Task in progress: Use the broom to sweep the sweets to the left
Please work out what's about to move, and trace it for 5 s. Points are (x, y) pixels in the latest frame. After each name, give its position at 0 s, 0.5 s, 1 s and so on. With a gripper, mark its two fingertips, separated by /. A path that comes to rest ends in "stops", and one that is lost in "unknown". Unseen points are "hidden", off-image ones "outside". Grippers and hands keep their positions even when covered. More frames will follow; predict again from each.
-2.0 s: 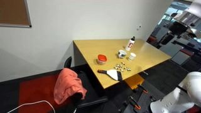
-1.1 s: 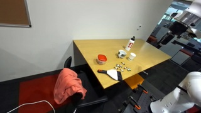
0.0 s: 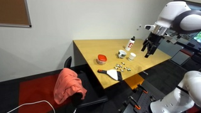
gripper: (142, 51)/(145, 57) (137, 54)/(141, 60) (136, 53)/(139, 59) (126, 57)/(128, 63) (120, 62)/(122, 67) (116, 63)/(118, 69) (113, 63)/(115, 69) (113, 65)/(114, 71) (110, 66)/(111, 72) (108, 67)/(109, 73) (106, 68)/(107, 73)

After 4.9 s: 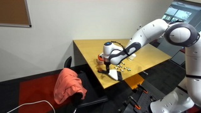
white hand broom with black and orange handle: (111, 74) (111, 74) (111, 74) (111, 74) (111, 74) (111, 74) (111, 73) (110, 72) (109, 70) (110, 68) (114, 66)
gripper: (106, 67)/(107, 73) (105, 68)/(106, 74) (104, 68)/(105, 74) (104, 68)/(105, 74) (104, 69)/(105, 75) (105, 70)/(106, 76) (105, 71)/(106, 74) (105, 71)/(106, 74) (103, 68)/(103, 71) (105, 65)/(105, 67) (109, 61)/(110, 63)

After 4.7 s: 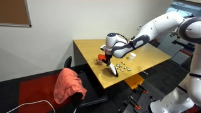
white hand broom with black and orange handle: (111, 67) (117, 66) (122, 64) (128, 63) (132, 63) (134, 64) (133, 63) (132, 63) (128, 64) (123, 64) (118, 65)
pile of green and white wrapped sweets: (122, 67) (122, 67) (122, 67) (122, 67) (122, 67) (122, 67) (122, 67) (122, 67) (122, 67) (120, 67) (117, 68)
gripper: (107, 63)/(107, 66) (112, 60)/(112, 62) (117, 58)/(118, 60) (123, 60)/(125, 62) (128, 60)/(129, 62) (129, 61)/(131, 63) (129, 60)/(131, 62) (129, 59)/(130, 62) (125, 60)/(126, 62) (119, 60)/(120, 62) (113, 62)/(115, 64)

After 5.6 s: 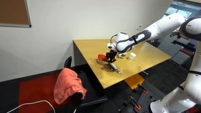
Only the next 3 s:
white hand broom with black and orange handle: (112, 66) (117, 60) (122, 55) (127, 57) (131, 60) (129, 62) (127, 65)
gripper: (107, 62)/(109, 64) (107, 59)/(109, 61) (116, 53)/(118, 55) (124, 53)/(125, 55) (126, 59)/(127, 61) (125, 62)/(126, 64) (123, 63)/(124, 65)

